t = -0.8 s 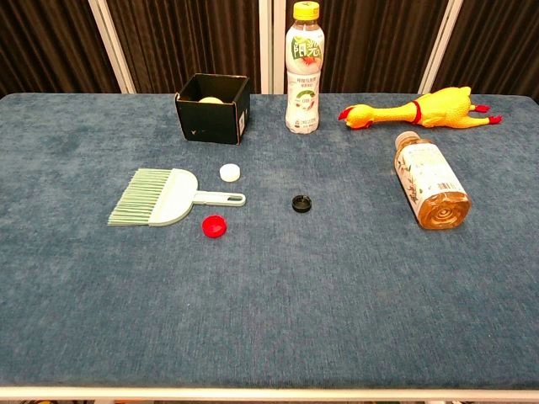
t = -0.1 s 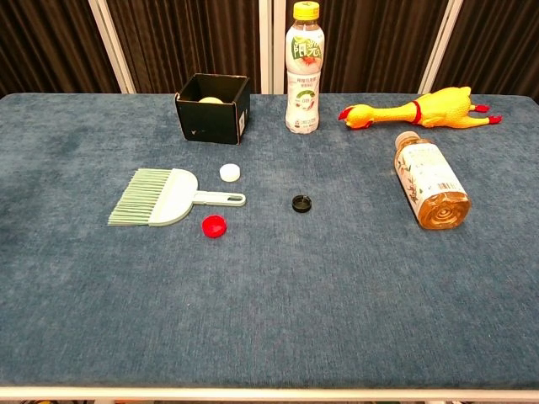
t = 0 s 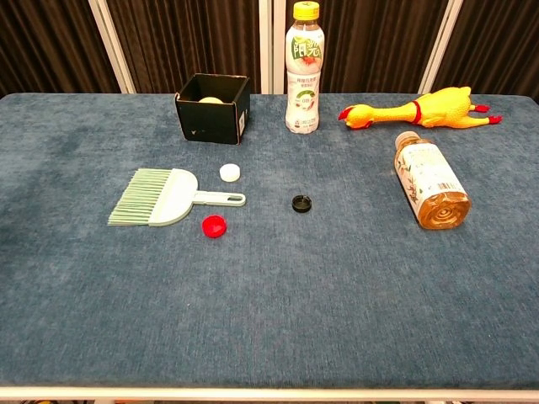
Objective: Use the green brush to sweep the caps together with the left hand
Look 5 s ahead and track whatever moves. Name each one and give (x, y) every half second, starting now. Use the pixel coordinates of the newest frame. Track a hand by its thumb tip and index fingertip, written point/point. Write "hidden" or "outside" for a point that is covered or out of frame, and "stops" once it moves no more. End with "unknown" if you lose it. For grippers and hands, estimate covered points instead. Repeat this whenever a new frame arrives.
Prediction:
green brush: (168, 198) (168, 198) (168, 198) (168, 198) (168, 198) (168, 199) (163, 192) (168, 158) (180, 141) (210, 155) (234, 161)
left robot hand: outside (100, 139)/(132, 93) (183, 183)/(203, 151) (201, 195)/(217, 166) (211, 205)/(224, 180) (209, 210)/(219, 190) (208, 197)/(214, 179) (211, 146)/(213, 127) (217, 114)/(215, 99) (247, 132)/(245, 118) (272, 140)/(270, 125)

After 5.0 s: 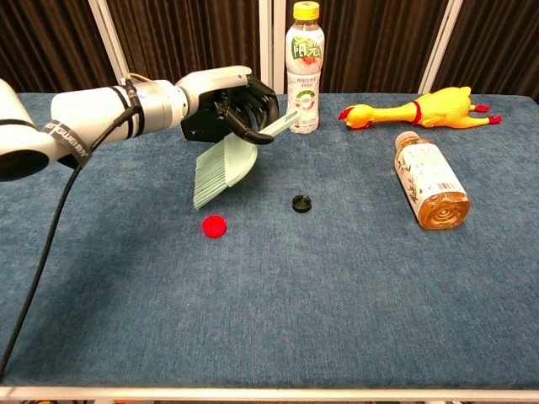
green brush: (234, 161) (279, 177) (255, 146) (268, 166) (281, 179) (278, 166) (213, 170) (201, 187) (227, 192) (268, 186) (282, 167)
white bottle cap: hidden (237, 174) hidden hidden hidden (277, 200) (277, 200) (277, 200) (277, 200) hidden (283, 197)
red bottle cap: (214, 226) (214, 226) (214, 226) (214, 226) (214, 226) (214, 226) (214, 226) (214, 226) hidden hidden (267, 207)
left robot hand: (272, 140)/(270, 125) (320, 154)/(318, 140) (296, 124)/(296, 106) (309, 143)/(308, 127) (323, 156)/(322, 141) (322, 141)/(321, 124) (252, 140)/(247, 122) (237, 153)/(229, 137) (266, 158)/(257, 142) (308, 153)/(300, 136) (322, 135)/(315, 116)

